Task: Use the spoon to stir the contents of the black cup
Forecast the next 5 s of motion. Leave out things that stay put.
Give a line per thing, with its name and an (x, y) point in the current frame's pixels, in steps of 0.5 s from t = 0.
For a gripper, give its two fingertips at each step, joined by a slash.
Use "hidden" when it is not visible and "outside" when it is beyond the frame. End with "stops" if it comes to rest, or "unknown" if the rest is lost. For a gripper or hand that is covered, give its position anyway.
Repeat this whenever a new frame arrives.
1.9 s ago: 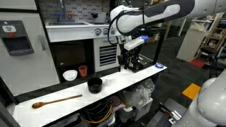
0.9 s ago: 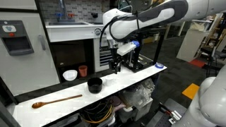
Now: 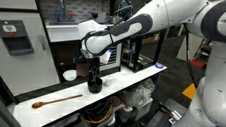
gripper: (98, 74)/(94, 82) (97, 74)/(94, 82) (90, 80)/(88, 88) (79, 84)/(79, 92) (71, 88)/(71, 97) (69, 89)/(69, 99) (69, 90)/(69, 98) (68, 91)/(68, 100) (69, 93)/(68, 102) (69, 93)/(69, 102) (71, 94)/(70, 102)

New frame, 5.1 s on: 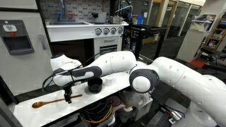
wooden spoon: (56, 101) (56, 101) (56, 101) (56, 102) (56, 103) (54, 100) (51, 93) (53, 92) (57, 94) (63, 95) (75, 95)
gripper: (71, 94)/(70, 102) (71, 93)/(70, 102) (70, 95)/(70, 103) (70, 96)/(70, 103) (69, 98)/(69, 101) (68, 97)/(68, 99) (66, 88)/(66, 90) (68, 87)/(68, 89) (72, 87)/(72, 88) (78, 87)/(78, 88) (88, 86)/(88, 87)

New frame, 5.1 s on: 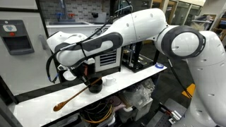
wooden spoon: (77, 95) (84, 87) (91, 80) (93, 74) (94, 69) (96, 67) (97, 66) (97, 66) (97, 64) (98, 60) (99, 59)
gripper: (89, 85)/(90, 86) (96, 77)/(97, 78) (98, 70)/(99, 71) (99, 62)/(100, 63) (98, 59)/(99, 60) (99, 56)/(100, 57) (100, 56)/(101, 57) (100, 56)/(101, 57) (100, 56)/(101, 57) (100, 51)/(101, 52) (99, 50)/(101, 50)

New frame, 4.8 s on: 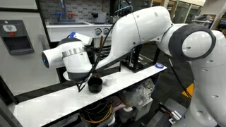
wooden spoon: (99, 58) (100, 60) (101, 63) (100, 67) (100, 68) (100, 69) (99, 70) (98, 72) (96, 72) stops
gripper: (99, 49)/(101, 49) (100, 52)/(101, 53) (100, 54)/(101, 55) (100, 58)/(101, 58) (100, 61)/(102, 62) (100, 61)/(102, 62) (99, 63)/(101, 63) (98, 65)/(99, 66) (95, 66)/(96, 67) (93, 67)/(95, 67) (95, 64)/(97, 64)

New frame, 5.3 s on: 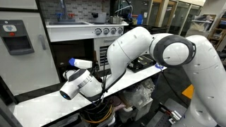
wooden spoon: (97, 71) (94, 72) (92, 74) (90, 74) (90, 73) (92, 72) (94, 72) (96, 72) (94, 72) stops
gripper: (95, 62)/(96, 62) (93, 64)/(95, 65) (89, 67)/(91, 67) (87, 69)/(89, 70) (86, 67)/(88, 67) (90, 67)/(92, 67) (94, 67)/(95, 67) (96, 65)/(97, 65) (94, 66)/(96, 66) (89, 69)/(91, 69) (90, 66)/(92, 66)

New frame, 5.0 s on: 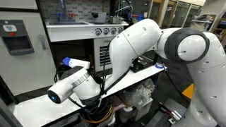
wooden spoon: (93, 72) (93, 67) (93, 63) hidden (93, 61) (91, 70) (89, 77) (88, 82) (85, 85) (79, 89) (74, 93)
gripper: (90, 66)/(92, 66) (93, 62)/(94, 63) (92, 47)/(94, 48) (93, 44)/(95, 45) (95, 51)/(97, 52) (97, 60)/(98, 61) (97, 68)/(98, 69) (96, 73)/(97, 74) (91, 78)/(91, 79) (84, 90)/(84, 92) (87, 89)/(87, 90)

